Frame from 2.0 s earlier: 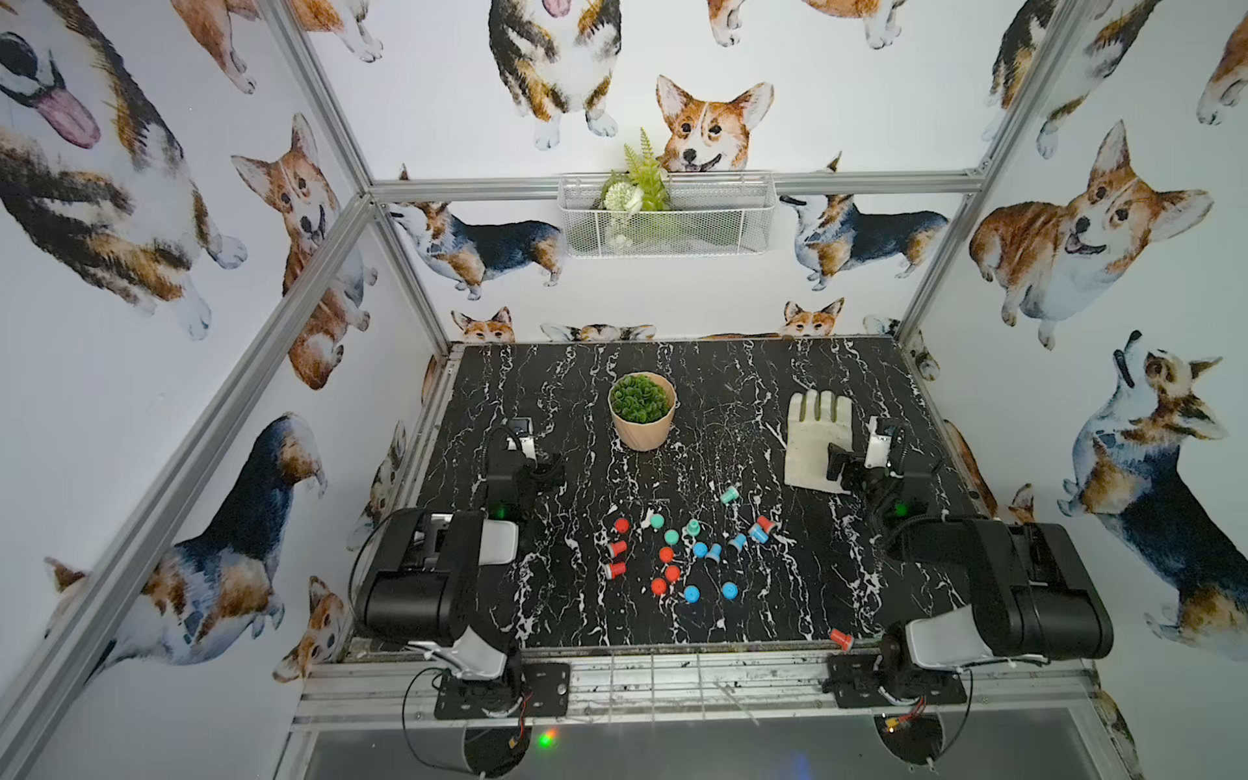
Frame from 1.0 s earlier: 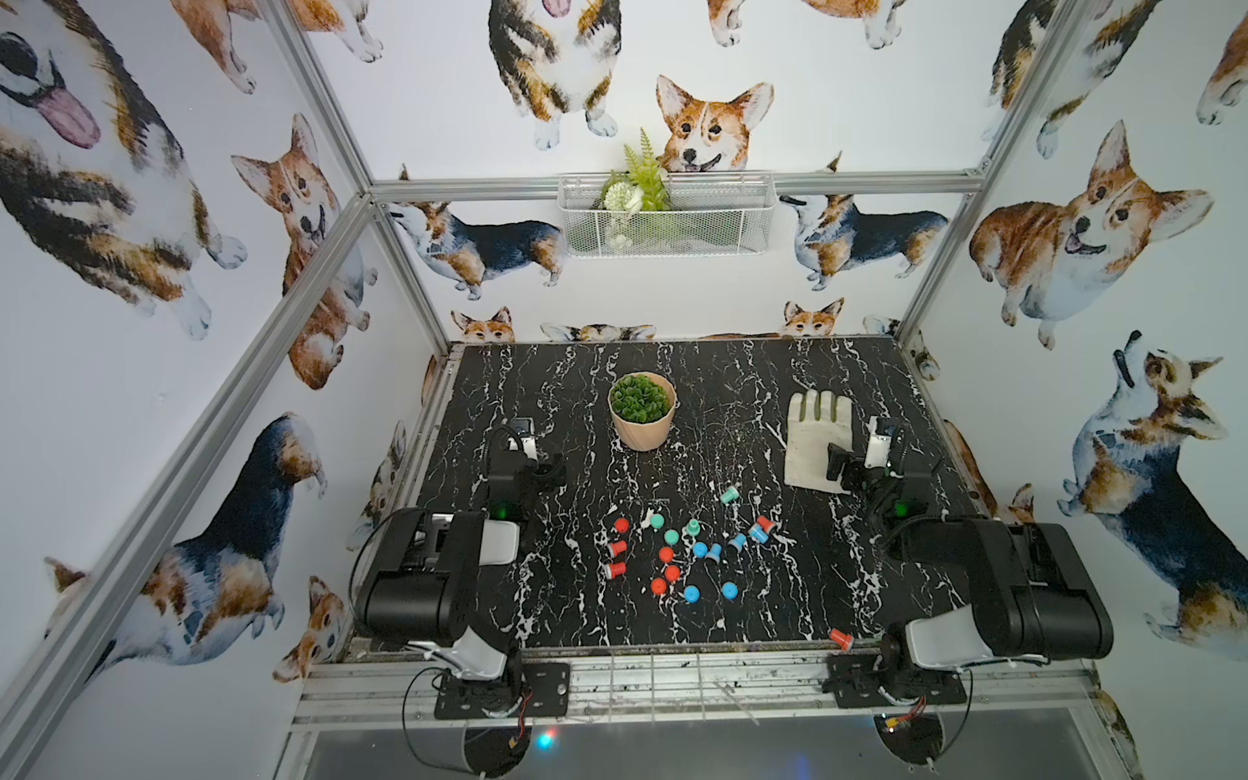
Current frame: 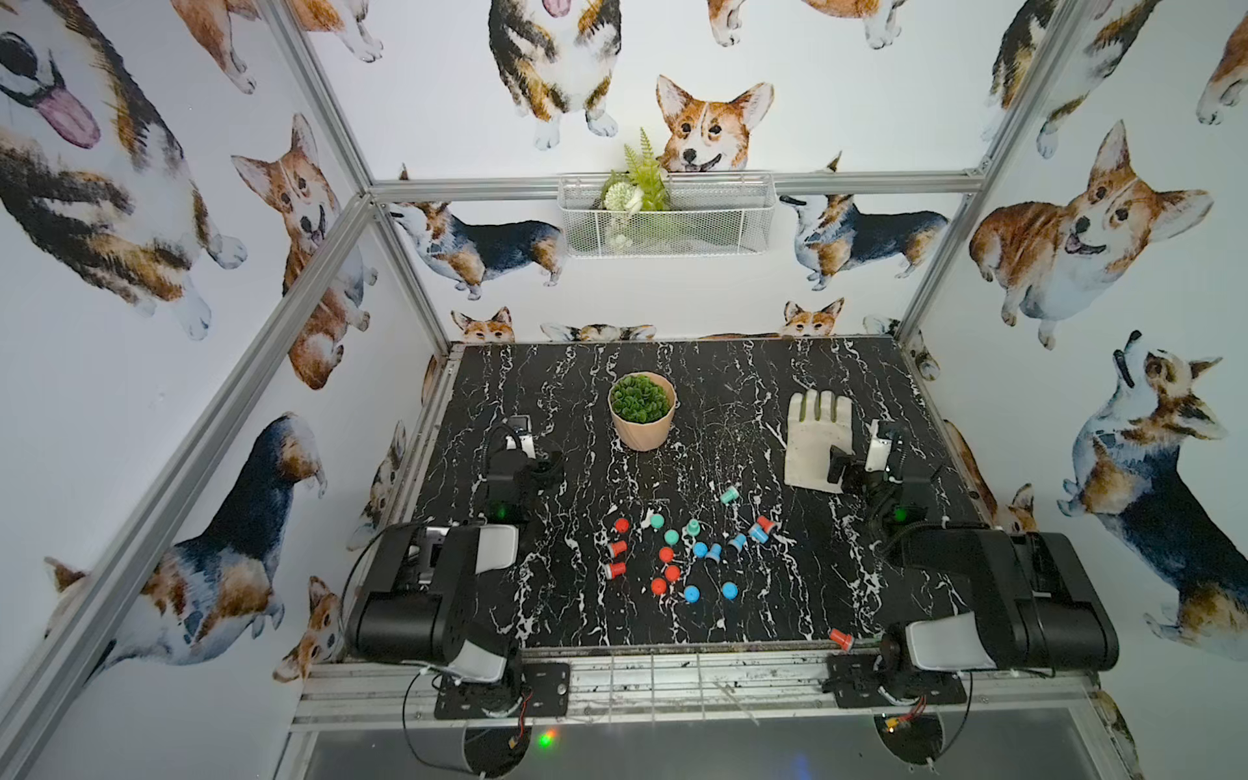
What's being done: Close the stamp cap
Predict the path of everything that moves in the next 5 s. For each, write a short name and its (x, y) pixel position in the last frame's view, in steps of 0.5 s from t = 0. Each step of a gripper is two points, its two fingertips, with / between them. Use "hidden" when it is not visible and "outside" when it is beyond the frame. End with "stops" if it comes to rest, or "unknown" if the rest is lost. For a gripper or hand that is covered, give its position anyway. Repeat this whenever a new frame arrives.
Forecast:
red stamp: (840, 638) (840, 638) (840, 638) (840, 638) (840, 638) (840, 638) (840, 638) hidden hidden hidden (766, 503)
left gripper: (560, 480)/(550, 480) (559, 438)/(544, 438) (568, 445)/(544, 445) (575, 452)/(548, 452) (578, 456)/(551, 456) stops
right gripper: (829, 480)/(835, 476) (830, 456)/(838, 451) (800, 486)/(809, 476) (816, 551)/(827, 540) (825, 595)/(839, 583) (831, 625)/(846, 613) (836, 641)/(848, 630) (840, 637)/(848, 629) (831, 608)/(839, 601) (798, 544)/(808, 540) (760, 500)/(772, 503)

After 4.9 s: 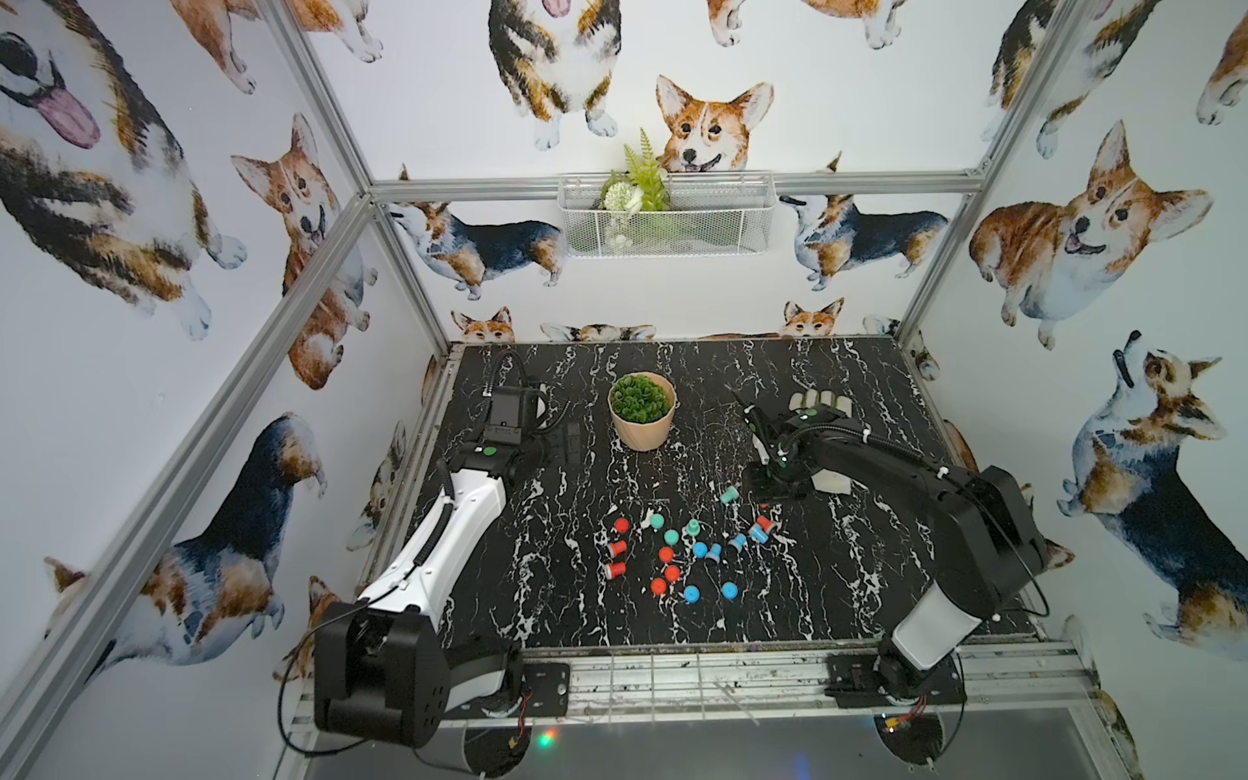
red stamp: (764, 507) (770, 489) (770, 490) (768, 493) hidden hidden hidden hidden hidden (730, 479) (725, 478)
left gripper: (581, 460)/(554, 460) (581, 460)/(554, 460) (581, 460)/(554, 460) (581, 460)/(554, 460) (581, 460)/(554, 460) (581, 460)/(554, 460) (580, 457)/(554, 457) (599, 446)/(575, 447) (652, 451)/(632, 454) (708, 466)/(695, 476) (731, 468)/(720, 483)
right gripper: (759, 505)/(770, 507) (764, 484)/(777, 490) (761, 485)/(778, 492) (757, 490)/(780, 494) (760, 494)/(779, 496) (762, 494)/(776, 496) (762, 492)/(774, 494) (759, 491)/(770, 490) (745, 488)/(753, 482) (731, 484)/(736, 475) (727, 484)/(731, 474)

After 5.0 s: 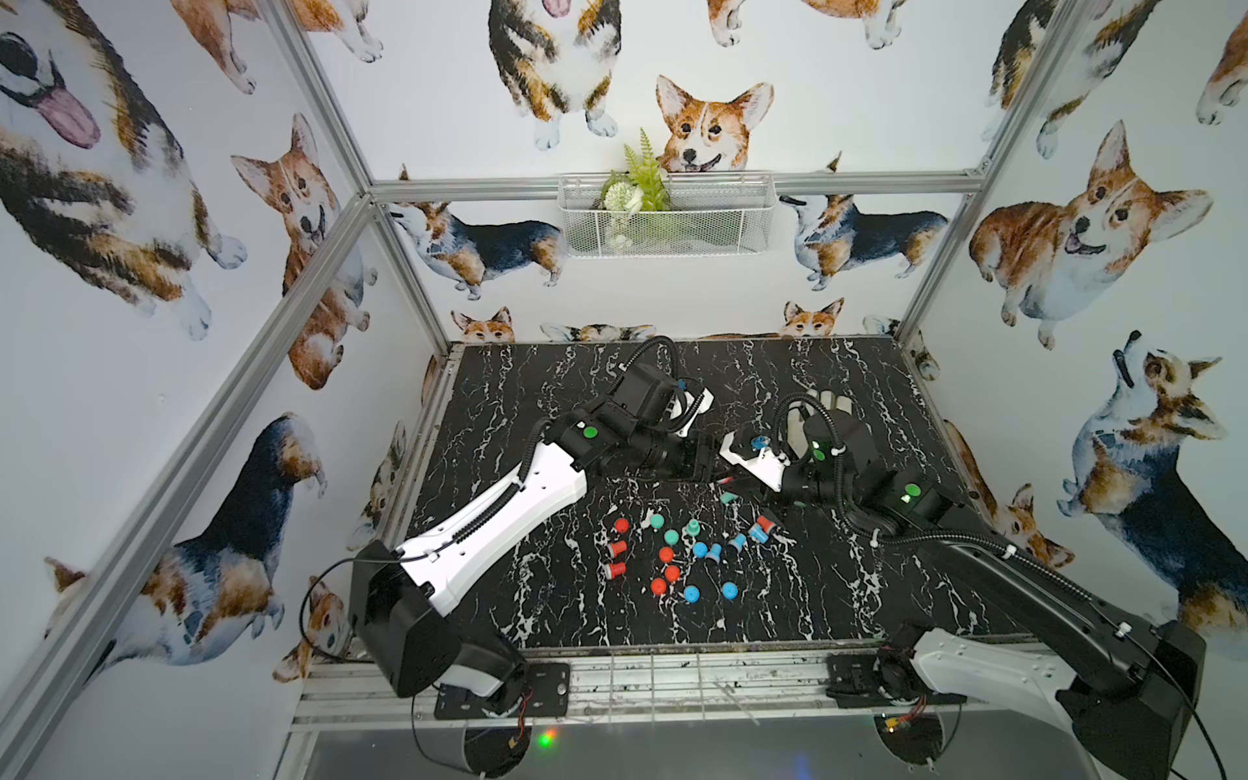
red stamp: (725, 478) hidden hidden (727, 421) (737, 400) (741, 392) (743, 390) (743, 390) (741, 401) (725, 434) (701, 482)
left gripper: (731, 468)/(720, 484) (731, 470)/(723, 481) (729, 452)/(724, 461) (729, 414)/(725, 424) (737, 392)/(733, 402) (740, 385)/(736, 395) (741, 384)/(737, 394) (741, 381)/(737, 396) (712, 384)/(708, 396) (653, 422)/(646, 436) (604, 435)/(591, 444)
right gripper: (727, 484)/(731, 474) (729, 486)/(734, 470) (738, 480)/(743, 461) (748, 455)/(753, 434) (741, 418)/(750, 391) (739, 405)/(748, 379) (739, 402)/(747, 378) (743, 398)/(749, 386) (743, 409)/(749, 397) (727, 440)/(731, 429) (702, 487)/(706, 476)

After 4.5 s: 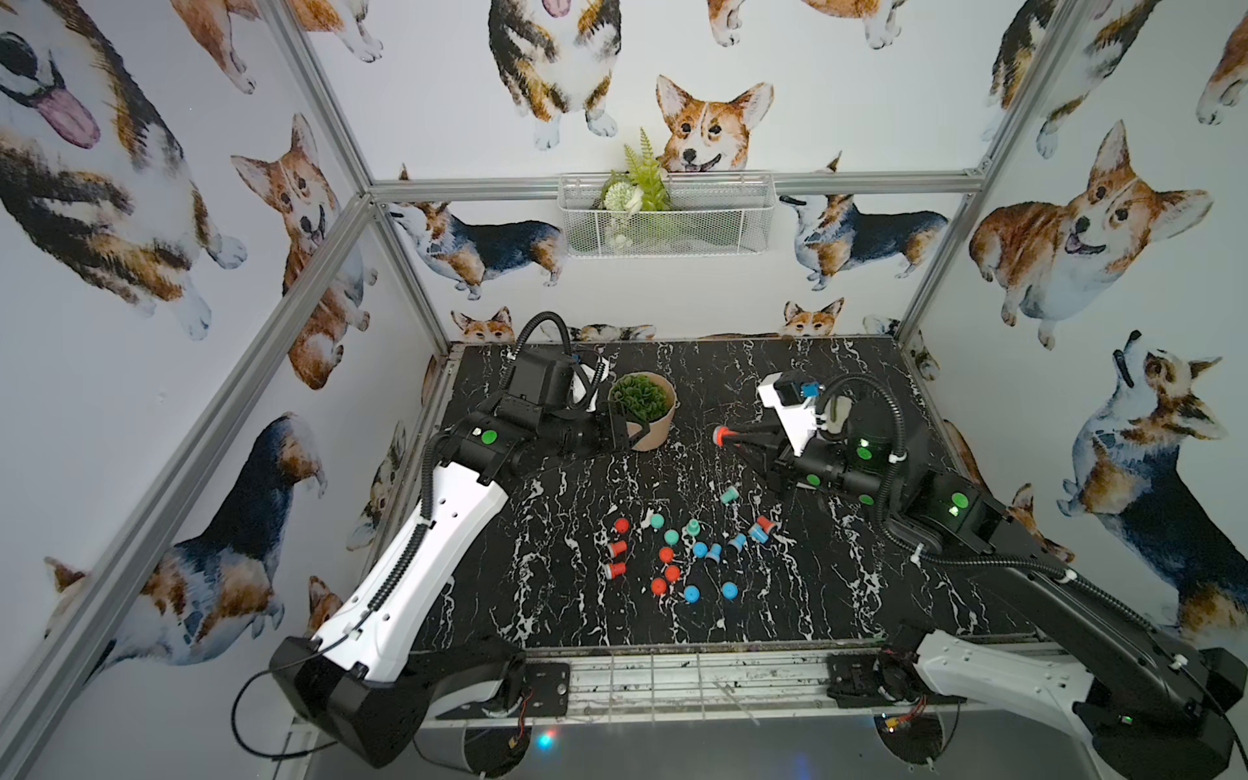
red stamp: (723, 437) (699, 485) (675, 533) hidden hidden hidden hidden hidden hidden hidden hidden
left gripper: (649, 425)/(642, 439) (601, 436)/(588, 444) (552, 446)/(534, 450) (532, 455)/(513, 457) stops
right gripper: (725, 443)/(729, 431) (700, 490)/(704, 479) (675, 537)/(679, 527) (665, 564)/(670, 554) (665, 572)/(671, 562) stops

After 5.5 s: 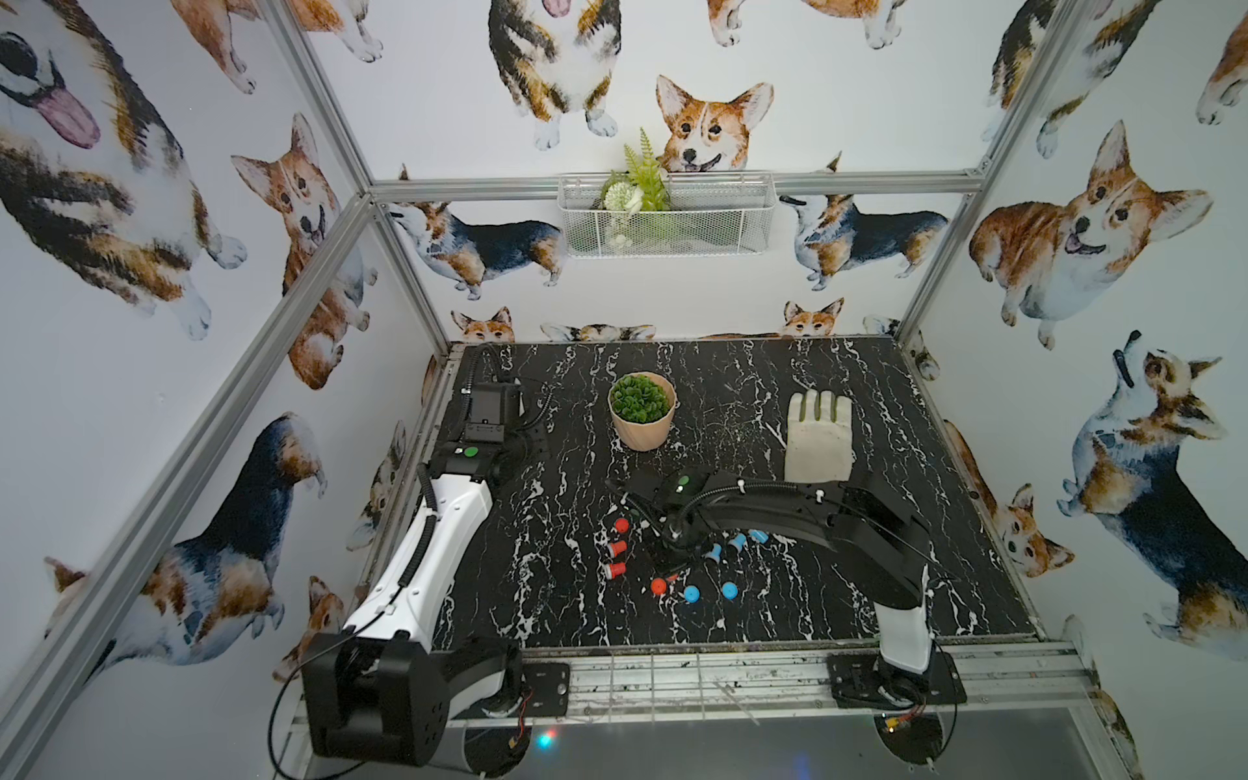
red stamp: hidden hidden hidden hidden (702, 509) (736, 480) (757, 459) (755, 458) hidden hidden hidden
red stamp cap: hidden hidden hidden hidden (702, 513) (736, 484) (757, 463) (755, 462) hidden hidden hidden
right gripper: (667, 575)/(675, 565) (666, 575)/(676, 567) (665, 575)/(677, 567) (665, 573)/(677, 565) (684, 535)/(695, 528) (730, 480)/(742, 476) (750, 459)/(764, 456) (747, 458)/(762, 454) (747, 461)/(764, 456) (747, 463)/(766, 458) (731, 489)/(751, 482)

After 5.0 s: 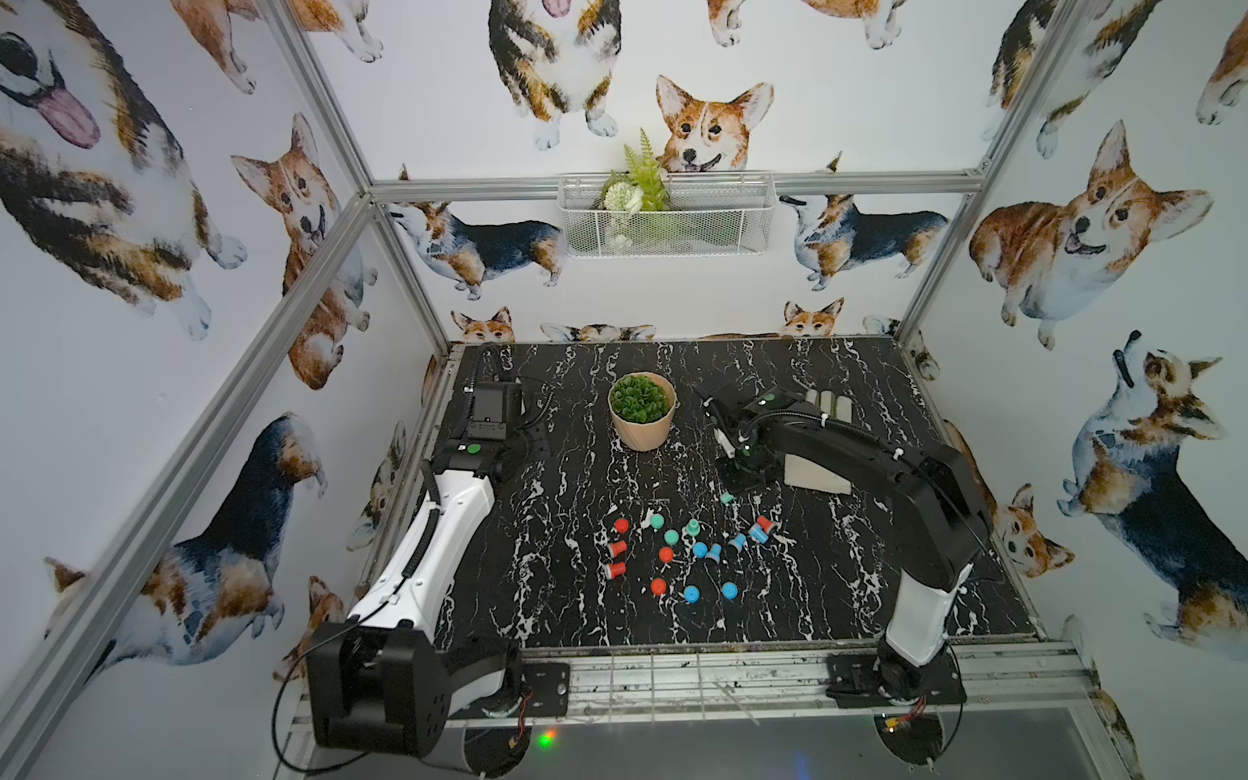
right gripper: (731, 489)/(751, 482) (686, 513)/(706, 505) (679, 525)/(698, 519) (675, 527)/(694, 521) (671, 529)/(691, 523) (665, 534)/(684, 528) stops

